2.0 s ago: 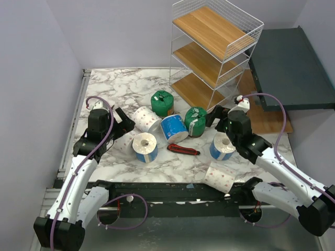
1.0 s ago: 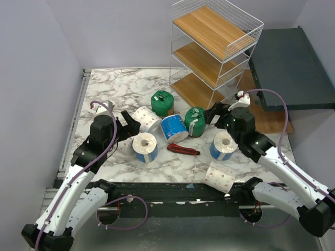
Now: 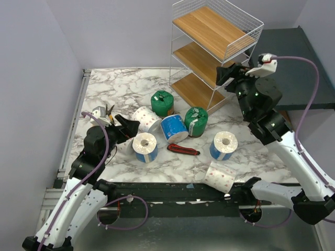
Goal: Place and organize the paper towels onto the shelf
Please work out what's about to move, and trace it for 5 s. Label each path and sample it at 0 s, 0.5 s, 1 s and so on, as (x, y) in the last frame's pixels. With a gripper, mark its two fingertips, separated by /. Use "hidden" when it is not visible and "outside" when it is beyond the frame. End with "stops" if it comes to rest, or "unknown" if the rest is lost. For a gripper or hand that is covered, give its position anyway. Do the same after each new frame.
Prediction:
robot's left gripper: (124, 127)/(138, 121) (126, 128)/(140, 122) (126, 128)/(140, 122) (127, 129)/(142, 122) (129, 129)/(143, 123) (129, 129)/(143, 123) (130, 129)/(144, 123) (131, 128)/(145, 122) (129, 109)/(144, 102) (136, 57)/(154, 56) (159, 41)/(169, 36)
robot's right gripper: (219, 66)/(235, 70) (217, 48)/(237, 54) (218, 47)/(235, 53) (219, 50)/(230, 53) (224, 51)/(229, 52) (220, 51)/(224, 52) (211, 54)/(214, 54) (206, 61)/(206, 61) (207, 56)/(226, 56) (207, 46)/(225, 51) (207, 47)/(225, 53)

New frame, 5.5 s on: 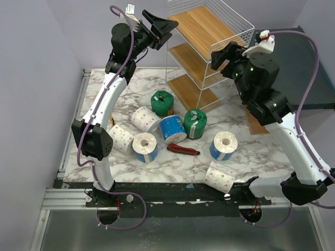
white wire shelf with three wooden tiers: (206, 59) (206, 59) (206, 59) (206, 59) (206, 59) (204, 58) (196, 58) (181, 56) (166, 54) (162, 52) (165, 51)
robot's left gripper: (169, 33)/(175, 21) (175, 42)/(181, 29) (177, 34)/(181, 24) (179, 35)/(182, 28) (182, 32)/(183, 28) (182, 31)/(183, 30) (172, 35)/(172, 34) (160, 37)/(160, 36) (146, 37)/(146, 36) (149, 33)/(149, 32) (148, 37)/(150, 31)
robot's right gripper: (213, 53)/(230, 59) (214, 61)/(230, 66) (214, 68)/(230, 72) (216, 69)/(231, 73) (217, 71)/(233, 74) (219, 70)/(235, 74) (220, 72)/(236, 76) (221, 75)/(237, 78) (220, 77)/(237, 80) stops

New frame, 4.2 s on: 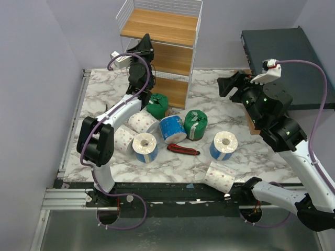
robot's left gripper: (145, 35)/(145, 34) (149, 33)/(149, 32) (143, 40)/(148, 28) (122, 66)/(129, 52) (116, 117)/(132, 108) (131, 136)/(146, 132) (134, 139)/(148, 135) (135, 139)/(149, 135) (137, 141)/(151, 137) stops
robot's right gripper: (220, 78)/(236, 81) (220, 78)/(236, 81) (220, 78)/(236, 81) (214, 84)/(230, 87) (199, 102)/(213, 104) (201, 115)/(214, 118) (198, 117)/(208, 118) (198, 117)/(208, 119) (197, 117)/(210, 119) (199, 117)/(212, 119) (200, 119)/(211, 121)

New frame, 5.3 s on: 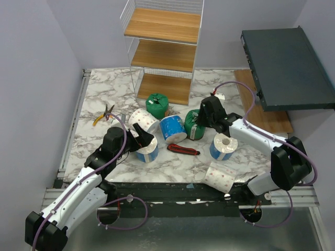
green-wrapped paper towel roll: (195, 125) (196, 125) (196, 111) (188, 91) (179, 78) (176, 74) (175, 74) (176, 72) (176, 67) (177, 63) (178, 64)
robot's left gripper: (140, 140)/(153, 136) (140, 140)/(153, 136) (140, 139)/(153, 134) (142, 122)/(156, 118) (141, 100)/(156, 99) (149, 86)/(166, 94) (158, 79)/(174, 91) (164, 72)/(180, 84) (164, 70)/(180, 83) (167, 64)/(183, 76) (169, 68)/(185, 78)
robot's right gripper: (199, 120)/(209, 121) (201, 120)/(206, 121) (203, 106)/(209, 107) (197, 84)/(203, 86) (186, 72)/(192, 74) (183, 69)/(189, 70) (182, 69)/(188, 71) (182, 67)/(188, 69) (182, 65)/(187, 67) (183, 59)/(188, 61) (180, 58)/(185, 60)

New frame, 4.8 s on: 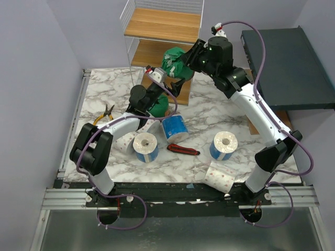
green-wrapped paper towel roll: (178, 64) (177, 64) (177, 63) (178, 62) (180, 62) (181, 61) (182, 59) (183, 57) (184, 55) (184, 53) (184, 52)
robot's left gripper: (169, 67)/(185, 78) (168, 67)/(184, 77) (167, 65)/(184, 74) (167, 62)/(184, 71) (167, 59)/(184, 69) (169, 58)/(185, 67) (170, 55)/(187, 64) (171, 52)/(188, 61) (173, 50)/(189, 58) (174, 48)/(191, 55) (175, 46)/(191, 54)
robot's right gripper: (181, 58)/(186, 60) (178, 58)/(185, 61) (177, 59)/(187, 63) (177, 57)/(190, 63) (182, 60)/(195, 65) (191, 68)/(204, 73) (201, 91)/(214, 94) (205, 99)/(218, 102) (205, 103)/(217, 107) (207, 105)/(219, 108) (207, 108)/(220, 111)

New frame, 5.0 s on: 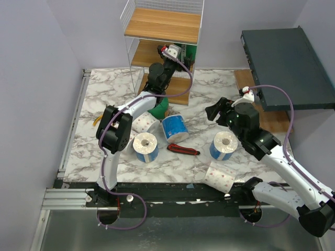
robot's left gripper: (175, 46)/(191, 54) (170, 55)/(187, 63) (153, 74)/(172, 78) (127, 120)/(144, 113) (131, 124)/(146, 117) (140, 106)/(153, 97) (141, 99)/(155, 97) (141, 104)/(155, 103) (141, 102)/(155, 101) (143, 103)/(156, 101) (147, 105)/(157, 104)
robot's right gripper: (207, 108)/(220, 111) (208, 108)/(221, 112) (208, 110)/(221, 113) (198, 119)/(213, 124) (187, 113)/(201, 118) (191, 122)/(204, 127) (194, 123)/(207, 126) (194, 125)/(208, 128) stops

